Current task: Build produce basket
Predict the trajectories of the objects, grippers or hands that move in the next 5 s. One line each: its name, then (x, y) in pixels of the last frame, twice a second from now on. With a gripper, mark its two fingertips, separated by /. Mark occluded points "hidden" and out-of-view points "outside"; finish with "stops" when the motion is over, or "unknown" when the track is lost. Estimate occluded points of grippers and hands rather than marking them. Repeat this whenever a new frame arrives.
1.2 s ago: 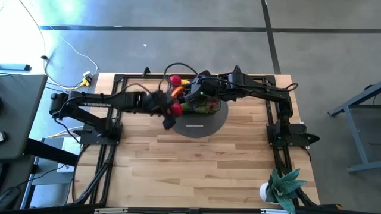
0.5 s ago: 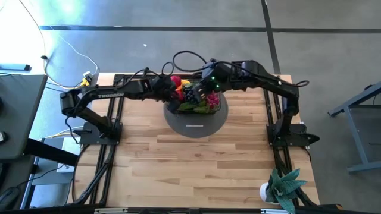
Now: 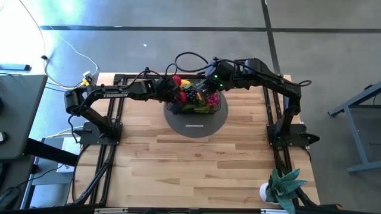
robot's left gripper: (179, 96)/(184, 103) (180, 93)/(186, 100) (181, 97)/(185, 102) (179, 94)/(184, 100) (177, 92)/(183, 98) (177, 91)/(183, 97) (178, 90)/(184, 99) (172, 92)/(173, 104) (158, 104)/(157, 118) (153, 109)/(153, 122) (154, 114)/(153, 127)

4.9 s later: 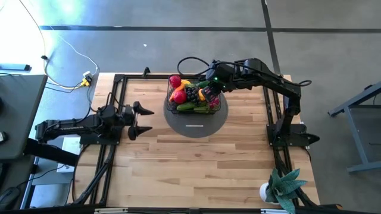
robot's right gripper: (210, 87)/(215, 83) (210, 87)/(215, 83) (212, 87)/(216, 82) (231, 80)/(234, 74) (237, 96)/(240, 90) (234, 113)/(235, 108) (236, 119)/(237, 114) (238, 122)/(238, 117) (237, 124)/(237, 119) stops

